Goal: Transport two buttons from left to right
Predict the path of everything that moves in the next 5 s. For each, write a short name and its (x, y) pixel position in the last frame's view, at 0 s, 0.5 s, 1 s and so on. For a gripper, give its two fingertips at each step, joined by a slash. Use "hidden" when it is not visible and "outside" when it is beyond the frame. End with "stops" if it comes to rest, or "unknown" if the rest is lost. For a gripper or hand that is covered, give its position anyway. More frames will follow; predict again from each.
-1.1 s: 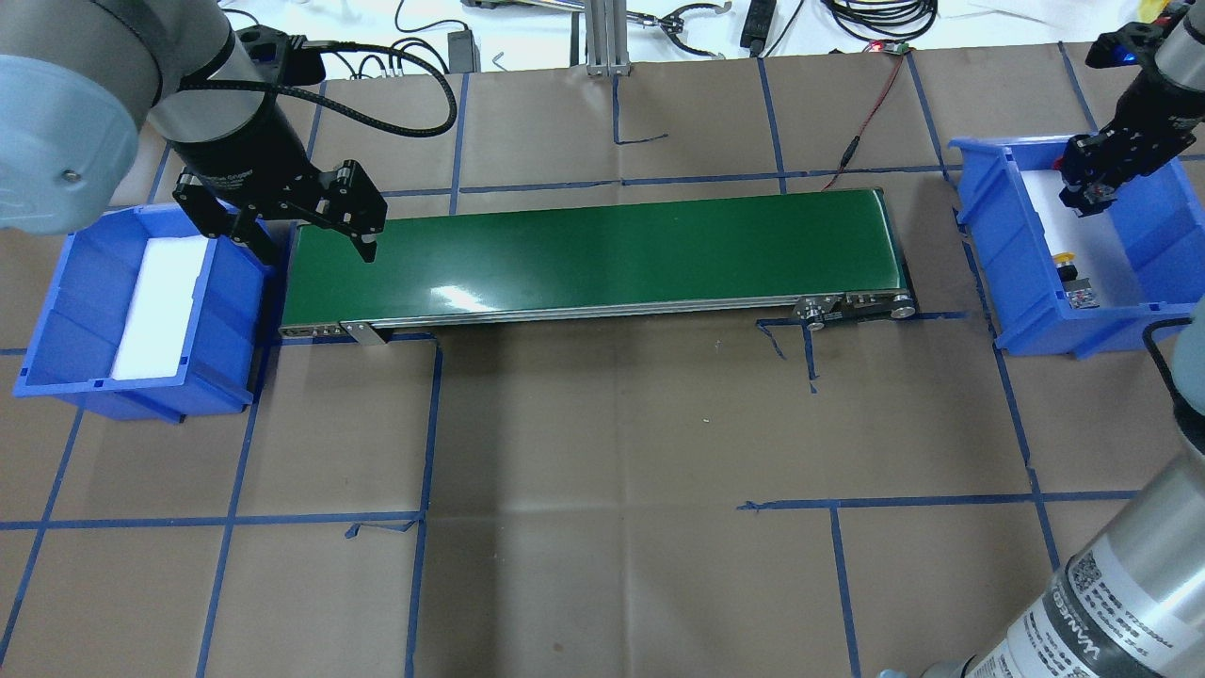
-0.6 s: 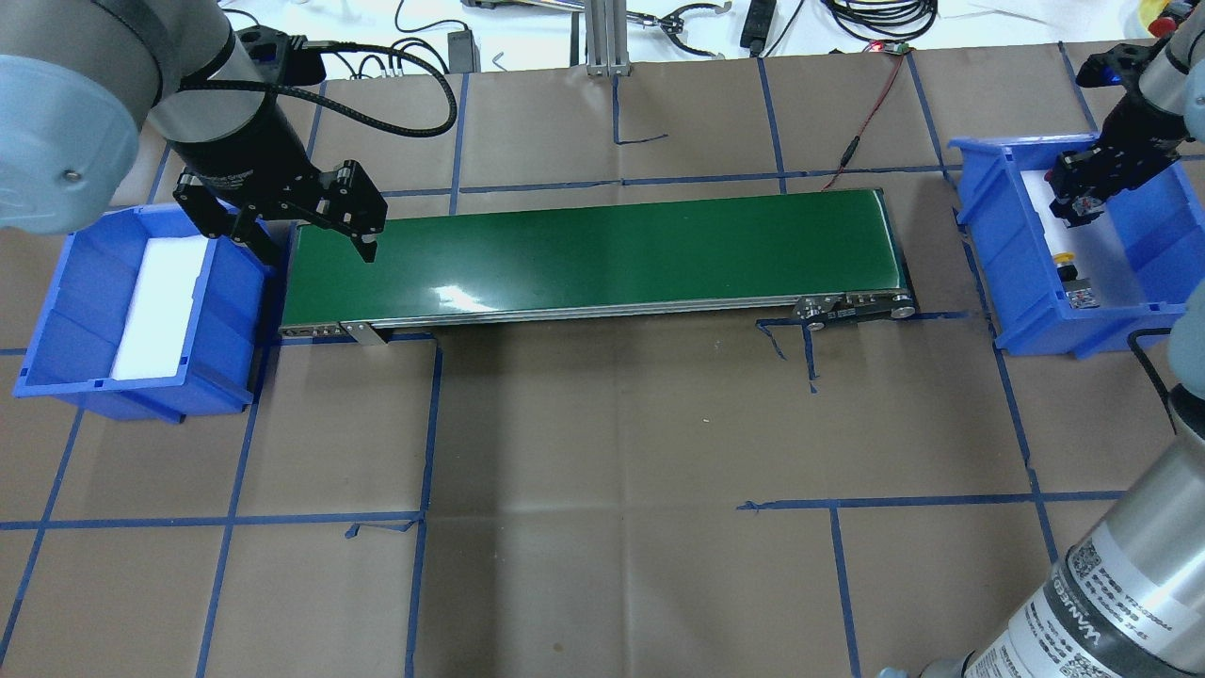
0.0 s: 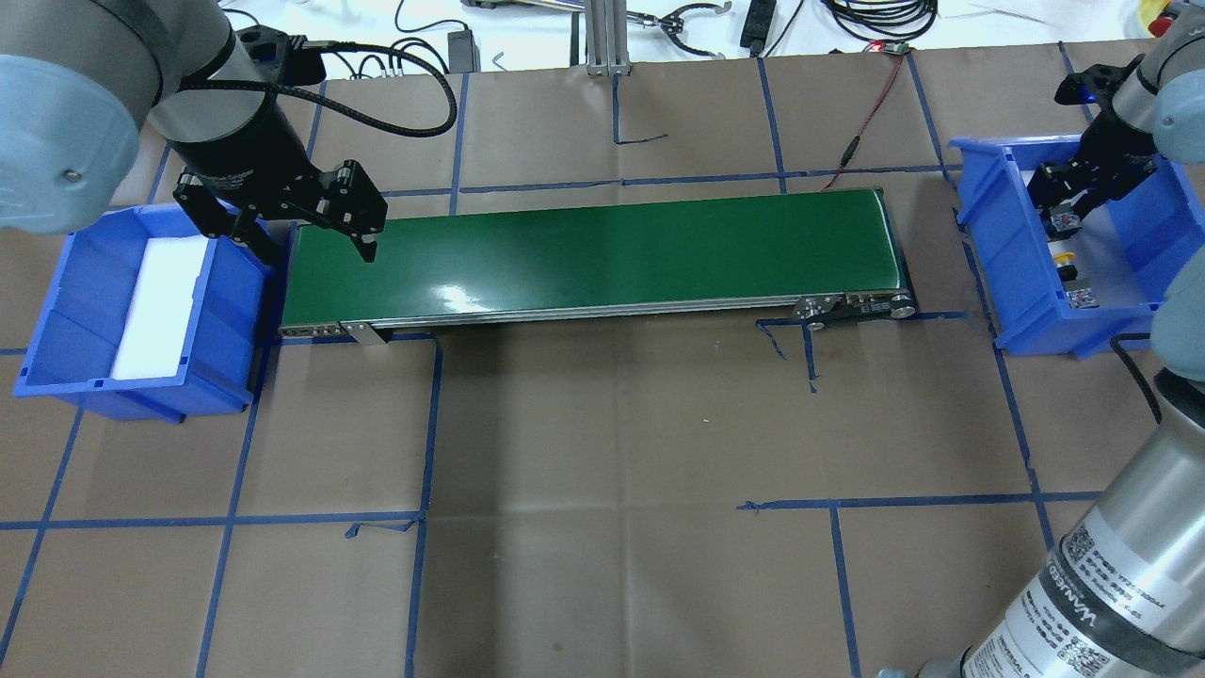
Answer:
robot's right gripper: (1039, 215)/(1079, 211) (1026, 175)/(1089, 167) (1065, 121)/(1139, 111) (1065, 83)/(1162, 86) (903, 99)/(1019, 98) (844, 224)/(943, 222) (857, 215)/(963, 211) (840, 199)/(948, 190) stops

